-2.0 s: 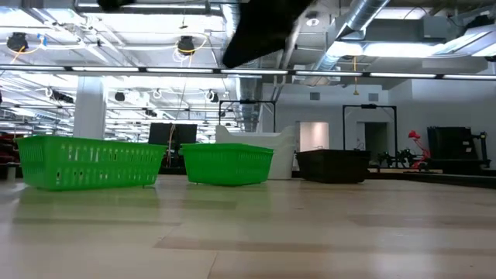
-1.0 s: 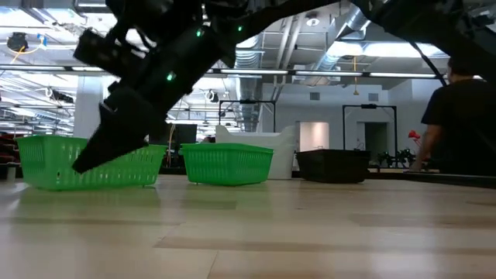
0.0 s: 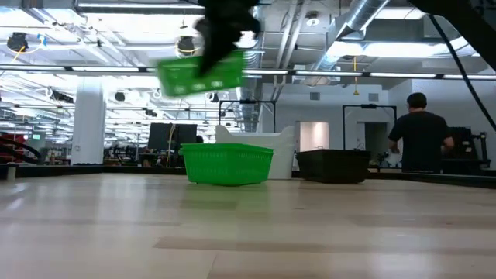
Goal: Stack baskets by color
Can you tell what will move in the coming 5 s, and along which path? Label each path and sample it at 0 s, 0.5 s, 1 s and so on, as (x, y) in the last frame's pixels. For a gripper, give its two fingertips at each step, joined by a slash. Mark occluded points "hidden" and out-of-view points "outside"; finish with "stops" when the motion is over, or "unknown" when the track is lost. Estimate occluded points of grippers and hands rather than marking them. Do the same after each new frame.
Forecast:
green plastic basket: (201, 73) (242, 120) (230, 122) (227, 124) (226, 124) (229, 127) (227, 127) (226, 126) (228, 136) (227, 135) (228, 141)
robot's right gripper: (196, 76)/(196, 76) (258, 126)/(258, 126) (250, 122)/(249, 122) (247, 122)/(246, 122) (245, 119)/(239, 117) (251, 125)/(245, 123) (251, 124)/(245, 123) (248, 123)/(242, 122) (251, 125)/(235, 121) (254, 128)/(241, 125) (249, 126)/(245, 126)

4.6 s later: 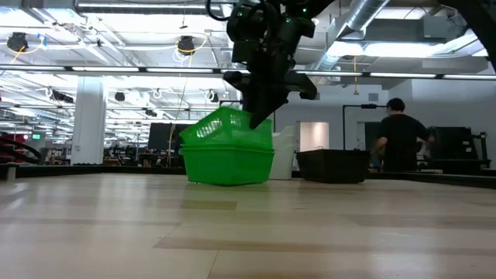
green plastic basket: (227, 135) (229, 143) (230, 151) (232, 159) stops
robot's left gripper: outside outside outside outside outside outside (110, 27)/outside (117, 50)/(93, 22) stops
robot's right gripper: (252, 128)/(243, 126) (246, 126)/(242, 124) (250, 126)/(240, 124) (264, 74)/(253, 76) outside outside (398, 38)/(384, 53) (396, 58)/(383, 72) (396, 72)/(383, 80) stops

